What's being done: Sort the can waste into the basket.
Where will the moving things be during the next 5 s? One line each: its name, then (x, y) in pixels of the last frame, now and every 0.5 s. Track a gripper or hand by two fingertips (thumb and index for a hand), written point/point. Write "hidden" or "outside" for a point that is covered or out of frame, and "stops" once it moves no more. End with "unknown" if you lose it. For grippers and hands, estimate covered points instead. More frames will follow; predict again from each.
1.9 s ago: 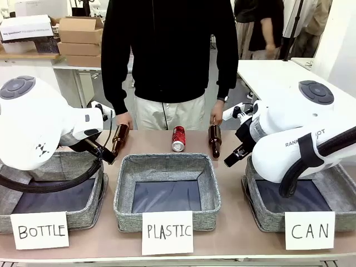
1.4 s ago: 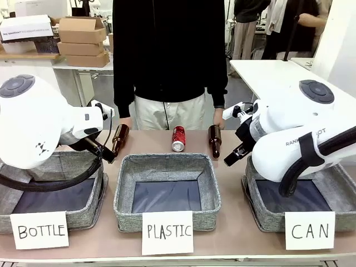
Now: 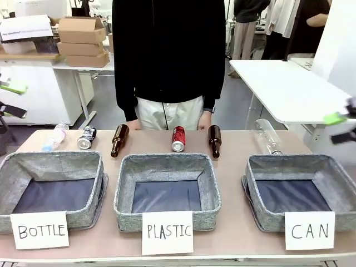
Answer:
brown glass bottle: (215, 140) (210, 133) (205, 126) (185, 76) (174, 25) (175, 25) (126, 83) (77, 141) (51, 179) (59, 188) (64, 194)
hand on the left: (140, 132)/(136, 140) (140, 132)/(136, 140) (139, 132)/(135, 140) (139, 132)/(135, 140) (140, 132)/(136, 140) (151, 121)/(145, 126) (115, 142)/(104, 144) (79, 163)/(63, 163) (75, 166)/(58, 164) (118, 139)/(108, 142) (141, 125)/(136, 130)
hand on the right: (199, 129)/(202, 133) (198, 124)/(206, 130) (197, 120)/(209, 127) (181, 71)/(179, 78) (176, 18)/(169, 33) (177, 18)/(170, 34) (186, 61)/(183, 71) (195, 103)/(196, 108) (199, 128)/(203, 131) (195, 128)/(199, 132) (191, 128)/(195, 132)
robot's left gripper: (22, 89)/(25, 113) (29, 86)/(39, 119) (5, 78)/(19, 112) (44, 89)/(38, 111) (70, 107)/(54, 117) outside outside outside outside outside outside
robot's right gripper: (335, 144)/(330, 122) (351, 147)/(355, 112) (355, 153)/outside stops

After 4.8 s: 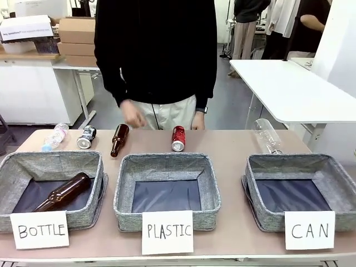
black Pepsi can: (87, 137) (87, 137) (87, 137) (87, 137) (87, 137) (92, 135) (98, 133) (98, 131) (74, 121) (53, 119) (79, 122)
large clear plastic bottle: (268, 139) (268, 139) (268, 139) (268, 139) (268, 139) (223, 80) (176, 29) (171, 60) (169, 142) (170, 191) (171, 190)
hand on the left: (145, 123)/(139, 128) (136, 128)/(131, 134) (130, 132)/(127, 139) (135, 132)/(131, 139) (139, 132)/(135, 140) (141, 133)/(137, 140) (142, 133)/(137, 140) (139, 131)/(135, 139) (136, 130)/(131, 138) stops
hand on the right: (192, 128)/(196, 132) (190, 128)/(194, 132) (193, 128)/(200, 131) (221, 128)/(238, 128) (248, 129)/(276, 126) (221, 76)/(226, 79) (188, 30)/(167, 39) (188, 63)/(162, 71) (175, 120)/(175, 136) (185, 116)/(192, 128) (197, 121)/(200, 125)
robot's left gripper: outside (68, 114)/(48, 116) (77, 117)/(57, 118) (90, 136)/(72, 133) (98, 146)/(83, 142) (96, 148)/(89, 146) (95, 142)/(93, 142) (97, 141)/(93, 139) (85, 121)/(73, 122) (41, 143)/(38, 139) (63, 143)/(61, 138)
robot's right gripper: (355, 154)/outside (355, 154)/outside (355, 154)/outside (355, 154)/outside (355, 154)/outside (355, 154)/outside (355, 154)/outside (355, 154)/outside (355, 154)/outside (355, 154)/outside outside

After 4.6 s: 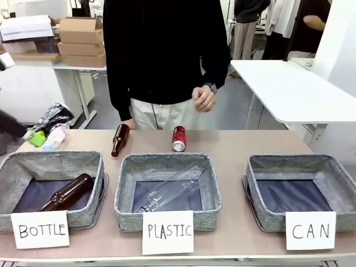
brown glass bottle: (120, 140) (120, 140) (120, 140) (120, 140) (121, 138) (127, 132) (138, 109) (163, 40) hidden hidden hidden
black Pepsi can: (50, 122) (87, 122) (161, 129) (235, 135) (294, 146) (290, 179) (287, 205) stops
hand on the left: (135, 131)/(131, 139) (135, 133)/(131, 140) (136, 131)/(131, 138) (136, 130)/(132, 137) (137, 128)/(132, 135) (139, 127)/(128, 133) (143, 108)/(133, 115) (158, 38)/(165, 52) outside outside outside
hand on the right: (194, 97)/(196, 104) (197, 127)/(201, 131) (195, 128)/(199, 131) (194, 128)/(197, 131) (192, 128)/(195, 131) outside outside outside (196, 127)/(200, 131) stops
robot's left gripper: (42, 144)/(38, 139) (87, 144)/(86, 137) (250, 143)/(250, 130) (286, 161)/(285, 145) (280, 165)/(279, 150) (288, 177)/(285, 158) (287, 174)/(283, 153) (274, 157)/(266, 139) (169, 102)/(151, 101) (48, 94)/(35, 115) (57, 97)/(43, 116)
robot's right gripper: (355, 154)/outside outside outside outside outside outside outside outside outside (341, 90)/(352, 41) (351, 89)/outside

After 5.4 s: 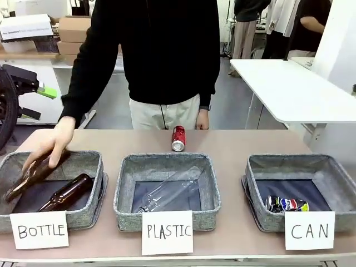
brown glass bottle: (37, 174) (40, 182) (42, 191) (43, 194) stops
red soda can: (179, 139) (179, 139) (179, 139) (179, 139) (179, 139) (179, 139) (179, 139) (178, 139) (177, 138) (179, 137) (216, 135)
small water bottle with blue cap: (56, 137) (56, 137) (56, 137) (56, 137) (56, 137) (56, 137) (56, 137) (56, 137) (98, 92) (135, 29) (142, 20)
hand on the left: (52, 166)/(24, 170) (91, 151)/(71, 155) (129, 135)/(119, 140) (138, 130)/(132, 136) (134, 132)/(129, 138) (132, 130)/(127, 135) (110, 117)/(100, 119) (73, 134)/(55, 132) (111, 94)/(97, 95) (144, 36)/(138, 37) (150, 27)/(145, 29)
robot's right gripper: (351, 89)/outside (347, 90)/outside (224, 117)/(201, 100) (217, 121)/(192, 111) (209, 129)/(186, 123) (183, 134)/(161, 131) (188, 145)/(168, 144) (182, 143)/(168, 143) (179, 146)/(173, 146) (178, 147)/(175, 147) (185, 132)/(181, 132)

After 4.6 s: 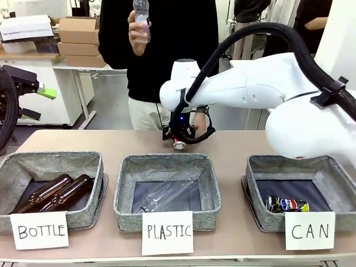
red soda can: (179, 137) (225, 135) (271, 133) (286, 146) (288, 165) (284, 183) (287, 198) (298, 209) stops
black Pepsi can: (287, 205) (287, 205) (287, 205) (287, 205) (287, 205) (286, 202) (288, 199) (286, 190) (290, 193) stops
small water bottle with blue cap: (142, 17) (142, 20) (141, 24) (138, 122) (137, 194) (139, 193) stops
hand on the left: (150, 24)/(145, 26) (150, 27)/(145, 29) (150, 31)/(144, 33) (149, 116)/(139, 124) (148, 155)/(135, 167) (141, 132)/(133, 141) (134, 131)/(129, 138) (131, 133)/(126, 140) (129, 132)/(125, 139) (133, 132)/(129, 139) (138, 132)/(133, 140)
robot's right gripper: (179, 146)/(175, 146) (194, 126)/(189, 125) (271, 147)/(266, 146) (287, 177)/(284, 177) (291, 174)/(276, 170) (290, 173)/(274, 168) (290, 171)/(273, 164) (271, 136)/(262, 117) (269, 107)/(273, 75) (269, 114)/(269, 85) (269, 114)/(269, 85)

